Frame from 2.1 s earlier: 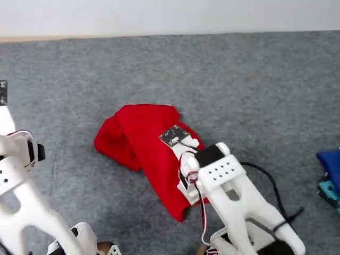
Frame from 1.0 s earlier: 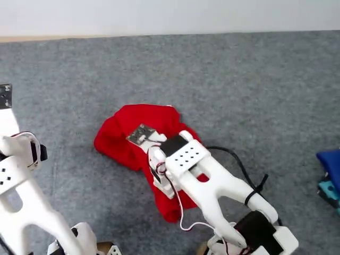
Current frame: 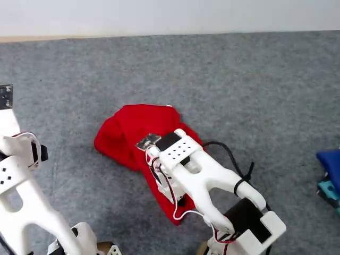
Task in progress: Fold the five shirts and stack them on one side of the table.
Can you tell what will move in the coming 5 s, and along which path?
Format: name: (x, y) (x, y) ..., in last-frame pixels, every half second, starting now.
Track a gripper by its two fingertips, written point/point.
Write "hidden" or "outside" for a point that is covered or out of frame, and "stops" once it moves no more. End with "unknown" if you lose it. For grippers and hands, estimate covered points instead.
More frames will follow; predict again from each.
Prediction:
red T-shirt: (155, 154) (156, 154) (156, 155) (156, 155) (157, 155) (155, 154) (154, 154) (153, 149) (165, 135) (183, 142) (179, 162)
left gripper: (41, 151)/(46, 155) (40, 151)/(46, 154) (40, 150)/(45, 154) (40, 150)/(45, 154) (40, 150)/(45, 154) (41, 151)/(46, 154) (41, 151)/(47, 155) (41, 151)/(47, 155) (43, 152)/(48, 156) (69, 149)/(76, 151) (116, 153)/(124, 156)
right gripper: (181, 205)/(189, 195) (187, 202)/(196, 192) (193, 199)/(203, 190) (197, 195)/(207, 186) (201, 191)/(207, 186) (198, 184)/(203, 179) (194, 176)/(198, 173) (193, 151)/(198, 148) (216, 124)/(221, 120) (218, 108)/(217, 95) (233, 139)/(232, 128)

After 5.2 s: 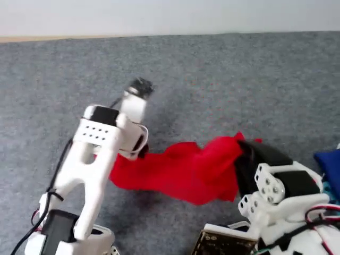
red T-shirt: (178, 169) (177, 175) (176, 180) (175, 182) (174, 182) (174, 179) (173, 175) (170, 164) (168, 152) (165, 136) (169, 110)
left gripper: (135, 154)/(143, 157) (142, 158)/(151, 163) (149, 162)/(159, 168) (162, 166)/(172, 172) (179, 169)/(189, 176) (189, 165)/(196, 170) (193, 156)/(197, 158) (159, 125)/(162, 127) (127, 94)/(130, 96) (94, 66)/(98, 69) (49, 49)/(56, 51)
right gripper: (239, 151)/(238, 141) (237, 159)/(236, 151) (234, 167)/(233, 161) (234, 171)/(233, 165) (236, 171)/(235, 164) (236, 171)/(236, 164) (236, 171)/(236, 164) (240, 170)/(240, 164) (250, 166)/(254, 160) (250, 140)/(256, 136) (276, 75)/(285, 68)

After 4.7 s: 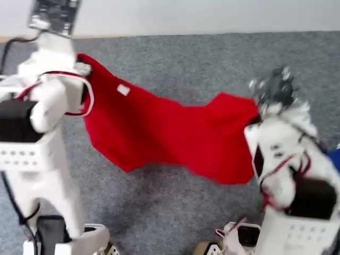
red T-shirt: (168, 129) (170, 100) (174, 115) (180, 136) (179, 151) (176, 144) (172, 132) (169, 122) (167, 112) (168, 107) (170, 119)
left gripper: (80, 61)/(86, 64) (33, 43)/(41, 44) (12, 67)/(21, 67) (4, 89)/(7, 90) (12, 100)/(17, 102) (48, 90)/(56, 90) (80, 72)/(85, 72) (83, 50)/(88, 51) (84, 38)/(89, 39) (84, 44)/(88, 45) (86, 80)/(90, 81)
right gripper: (255, 116)/(261, 112) (287, 54)/(296, 45) (323, 38)/(334, 32) (335, 80)/(339, 74) (332, 90)/(337, 80) (298, 62)/(305, 53) (265, 45)/(270, 41) (257, 31)/(262, 27) (244, 19)/(249, 16) (234, 16)/(239, 13) (233, 33)/(238, 31)

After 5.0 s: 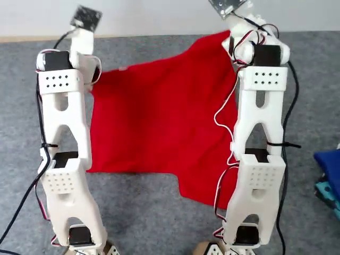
red T-shirt: (170, 120) (173, 135) (174, 142) (174, 145) (173, 147) stops
left gripper: (86, 83)/(90, 84) (83, 109)/(87, 110) (86, 132)/(90, 133) (85, 139)/(91, 141) (84, 146)/(91, 148) (81, 146)/(94, 149) (70, 133)/(82, 137) (62, 126)/(73, 130) stops
right gripper: (233, 35)/(239, 33) (233, 64)/(238, 62) (235, 100)/(240, 97) (236, 129)/(242, 127) (237, 159)/(244, 157) (238, 173)/(249, 174) (232, 171)/(243, 171) (221, 170)/(231, 169) (207, 172)/(216, 170) (194, 178)/(203, 174) (195, 174)/(204, 170)

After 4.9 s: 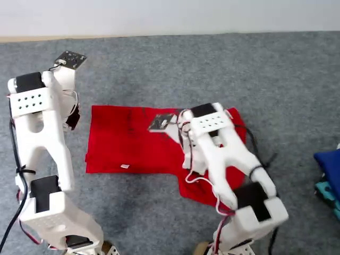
left gripper: (62, 126)/(73, 130) (52, 130)/(61, 132) (82, 120)/(91, 122) (149, 133)/(158, 138) (132, 128)/(142, 132) (115, 123)/(125, 126) (111, 128)/(119, 130) stops
right gripper: (198, 173)/(208, 168) (181, 180)/(190, 175) (230, 153)/(242, 151) (291, 157)/(305, 155) (276, 142)/(289, 142) (260, 127)/(273, 129) (248, 117)/(261, 118) (232, 113)/(245, 114) (223, 112)/(236, 112) (220, 111)/(233, 111) (218, 114)/(229, 114)

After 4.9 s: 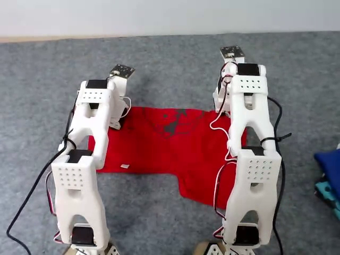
left gripper: (114, 128)/(118, 130) (114, 128)/(118, 130) (114, 128)/(119, 130) (115, 128)/(120, 130) (116, 128)/(120, 130) (115, 127)/(120, 128) (113, 118)/(118, 119) (111, 113)/(115, 115) (109, 133)/(113, 135) (103, 154)/(107, 155) (96, 157)/(103, 159)
right gripper: (218, 113)/(230, 113) (216, 118)/(224, 118) (216, 121)/(221, 121) (229, 120)/(234, 120) (231, 113)/(238, 113) (229, 94)/(240, 94) (241, 85)/(252, 86) (253, 106)/(264, 108) (256, 134)/(268, 135) (257, 140)/(269, 142) (257, 142)/(269, 144)

